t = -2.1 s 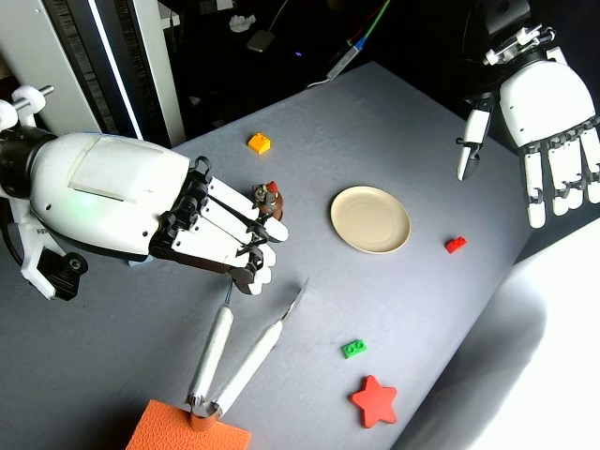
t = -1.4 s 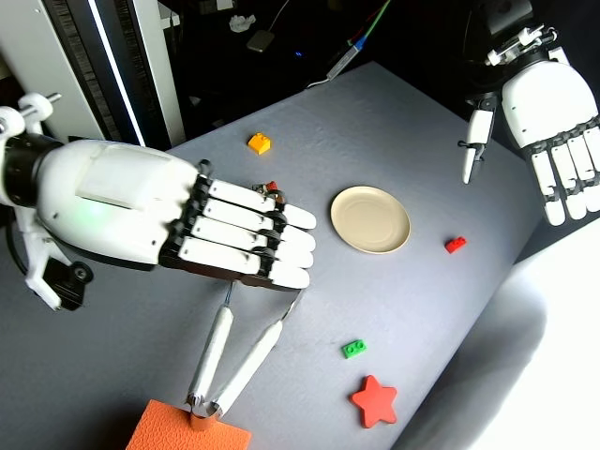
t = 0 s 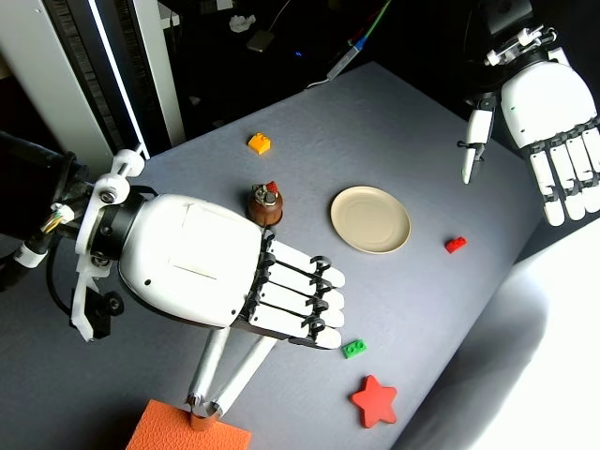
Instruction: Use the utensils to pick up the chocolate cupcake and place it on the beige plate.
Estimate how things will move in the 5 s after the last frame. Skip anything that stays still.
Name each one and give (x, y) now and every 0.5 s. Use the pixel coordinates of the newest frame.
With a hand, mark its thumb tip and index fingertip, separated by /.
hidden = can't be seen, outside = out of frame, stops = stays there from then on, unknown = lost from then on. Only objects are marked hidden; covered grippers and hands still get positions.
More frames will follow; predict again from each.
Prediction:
left robot hand: (246, 262)/(342, 279) (246, 247)/(340, 255) (237, 270)/(328, 281) (227, 295)/(314, 308) (227, 300)/(314, 314) (227, 305)/(315, 319) (227, 309)/(315, 324) (228, 308)/(315, 323) (221, 320)/(307, 337) (221, 321)/(306, 340) (221, 323)/(306, 343)
right robot hand: (466, 182)/(556, 223) (463, 182)/(552, 225) (461, 183)/(548, 228) (459, 184)/(547, 229) (457, 184)/(544, 230) (456, 184)/(541, 231) (454, 185)/(538, 232) (457, 186)/(543, 232) (457, 187)/(545, 232) (456, 186)/(542, 232) (454, 186)/(540, 232)

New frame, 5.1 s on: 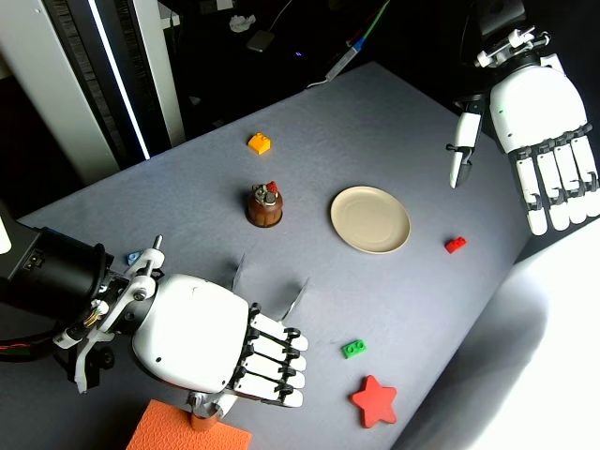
orange textured block: (187, 434) (185, 435) (183, 437) (181, 439) (179, 438) (177, 438) stops
left robot hand: (221, 323)/(306, 344) (221, 325)/(303, 349) (220, 328)/(296, 355) (219, 328)/(289, 356) (220, 328)/(285, 355) (220, 327)/(281, 354) (221, 327)/(276, 352) (221, 326)/(272, 350) (221, 326)/(271, 349) stops

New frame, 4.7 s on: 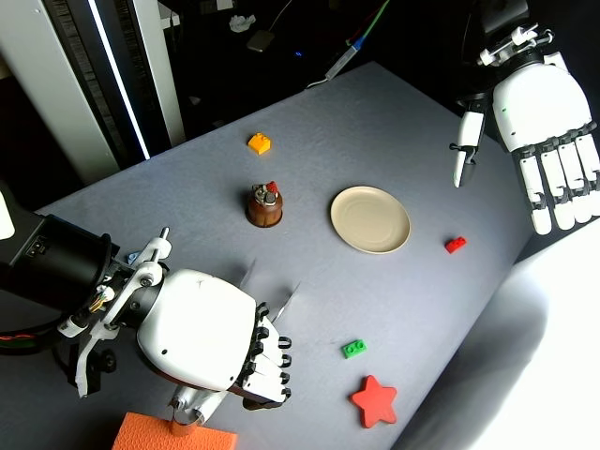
metal tongs with white handles: (231, 350) (231, 349) (233, 335) (236, 313) (250, 266) (244, 246) (249, 241) (252, 235) stops
left robot hand: (219, 325)/(269, 347) (217, 324)/(270, 345) (219, 310)/(274, 331) (222, 288)/(278, 308) (235, 243)/(288, 259) (231, 224)/(278, 241) (237, 220)/(281, 238) (239, 216)/(280, 233) (240, 216)/(280, 234) (241, 217)/(278, 235) (242, 217)/(271, 236)

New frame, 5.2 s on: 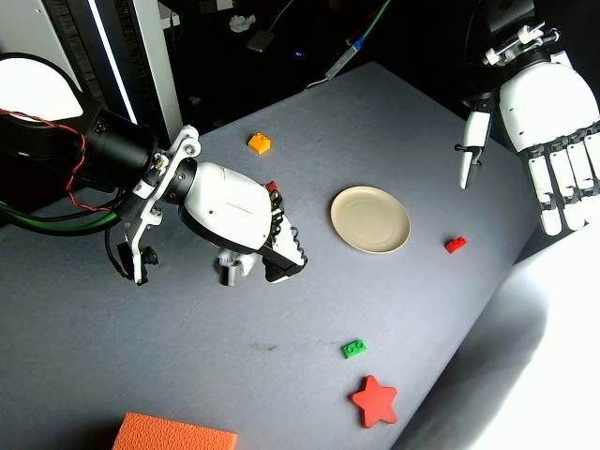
metal tongs with white handles: (250, 235) (249, 231) (248, 227) (272, 223) (323, 224) (372, 224) (364, 241) (364, 240) (364, 242) (363, 246) (361, 247)
chocolate cupcake: (265, 205) (266, 201) (267, 197) (300, 185) (341, 185) (380, 188) (373, 205) (371, 206) (371, 208) (370, 210) (368, 214)
left robot hand: (242, 217)/(268, 236) (242, 213)/(268, 233) (242, 210)/(267, 231) (266, 205)/(294, 226) (314, 205)/(343, 225) (361, 206)/(393, 223) (354, 224)/(383, 240) (352, 223)/(382, 239) (352, 225)/(383, 240) (350, 228)/(384, 243) (346, 231)/(386, 244)
right robot hand: (463, 188)/(553, 233) (464, 188)/(555, 233) (465, 188)/(558, 233) (465, 188)/(558, 233) (465, 188)/(558, 233) (472, 189)/(568, 236) (468, 196)/(563, 243) stops

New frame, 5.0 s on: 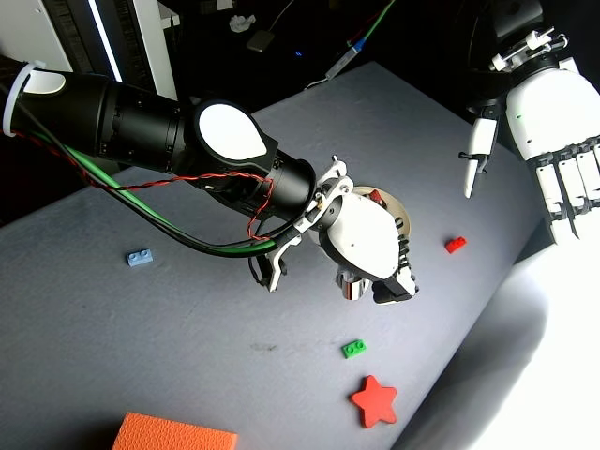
metal tongs with white handles: (361, 247) (361, 249) (350, 239) (321, 235) (265, 241) (248, 258) (253, 267) (261, 274) stops
left robot hand: (346, 231)/(386, 244) (344, 233)/(388, 245) (334, 221)/(380, 235) (304, 216)/(352, 231) (248, 223)/(294, 238) (229, 241)/(281, 256) (227, 249)/(287, 263) (225, 253)/(294, 266) (181, 243)/(239, 258) (159, 240)/(207, 252) (150, 242)/(189, 247)
right robot hand: (468, 196)/(564, 243) (468, 196)/(564, 243) (468, 196)/(564, 243) (468, 196)/(564, 243) (467, 195)/(565, 243) (467, 195)/(565, 243) (466, 195)/(564, 242) (465, 195)/(562, 242) (480, 193)/(531, 212) (489, 192)/(522, 197) (494, 191)/(528, 193)

